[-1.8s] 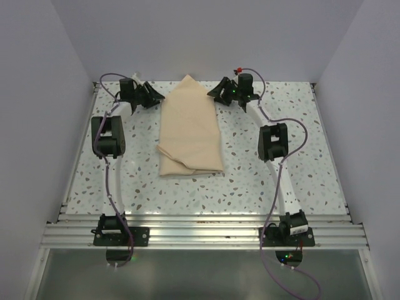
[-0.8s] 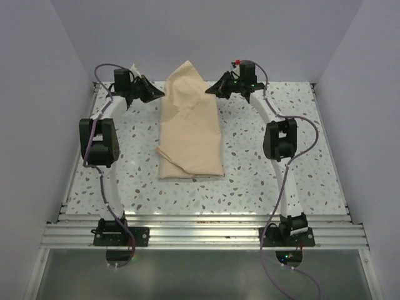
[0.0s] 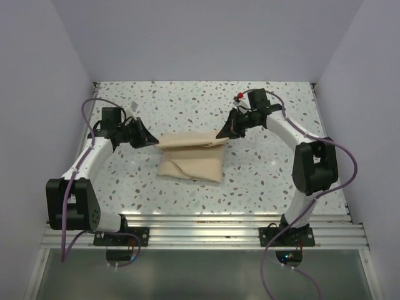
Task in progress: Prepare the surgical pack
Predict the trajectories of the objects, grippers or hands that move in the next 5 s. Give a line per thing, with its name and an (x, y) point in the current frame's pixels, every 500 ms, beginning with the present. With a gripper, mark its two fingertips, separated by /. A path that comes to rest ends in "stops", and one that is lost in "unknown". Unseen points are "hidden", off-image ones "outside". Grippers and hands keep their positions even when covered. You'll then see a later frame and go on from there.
beige wrapping cloth: (192, 156) (190, 163) (190, 163) (190, 163) (188, 160) (183, 153) (182, 151) (182, 151) (182, 150) (182, 150) (188, 154)
robot's left gripper: (157, 141)/(157, 141) (155, 157)/(155, 157) (142, 152)/(147, 149) (149, 164)/(150, 164) (164, 171)/(164, 171) (161, 181)/(163, 180) (149, 138)/(160, 132) (160, 138)/(170, 132) (167, 135)/(167, 135) (180, 125)/(180, 125) (195, 155)/(204, 156)
robot's right gripper: (217, 138)/(217, 138) (212, 169)/(213, 169) (216, 172)/(223, 173) (228, 200)/(228, 200) (214, 183)/(214, 183) (212, 135)/(212, 135) (223, 141)/(229, 146) (226, 148)/(233, 152) (226, 150)/(233, 155) (226, 150)/(233, 155) (230, 148)/(238, 154)

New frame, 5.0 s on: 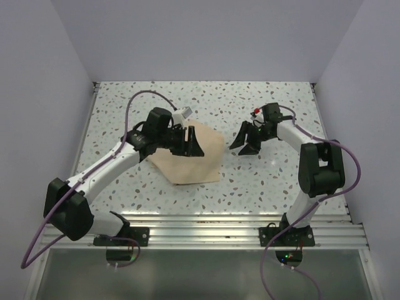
beige wrapping cloth: (189, 154) (189, 154) (189, 155) (189, 156) (189, 156) (189, 155) (188, 153) (188, 151) (190, 148) (183, 146) (181, 149)
robot's left gripper: (194, 153)/(204, 154) (181, 153)/(192, 155) (193, 155)/(200, 155) (182, 158)/(191, 158) (181, 170)/(194, 176) (178, 168)/(187, 175) (182, 169)/(182, 169) (184, 166)/(185, 166) (189, 159)/(190, 160) stops
robot's right gripper: (230, 148)/(238, 154) (223, 142)/(233, 149) (201, 128)/(202, 128) (212, 144)/(212, 144) (216, 143)/(223, 147) (222, 156)/(229, 160) (223, 158)/(230, 163) (214, 160)/(217, 162) (205, 160)/(206, 161) (184, 150)/(184, 150) (205, 146)/(205, 147)

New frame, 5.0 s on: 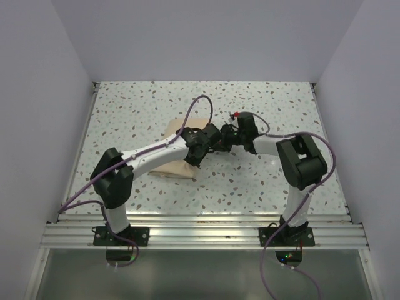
robot's left gripper: (189, 161)/(190, 161) (186, 153)/(198, 160) (191, 140)/(204, 146) (194, 141)/(197, 143) (195, 142)/(195, 142) (193, 141)/(193, 141) (190, 138)/(200, 142) (181, 126)/(186, 127) (196, 148)/(197, 148) (191, 159)/(192, 159) (181, 156)/(182, 156)
robot's right gripper: (205, 146)/(205, 147) (212, 149)/(213, 150) (215, 148)/(216, 149) (211, 145)/(211, 145) (199, 141)/(199, 141) (190, 139)/(190, 139) (189, 138)/(189, 138) (210, 124)/(210, 124) (190, 125)/(190, 126) (194, 134)/(194, 134) (192, 145)/(192, 145)

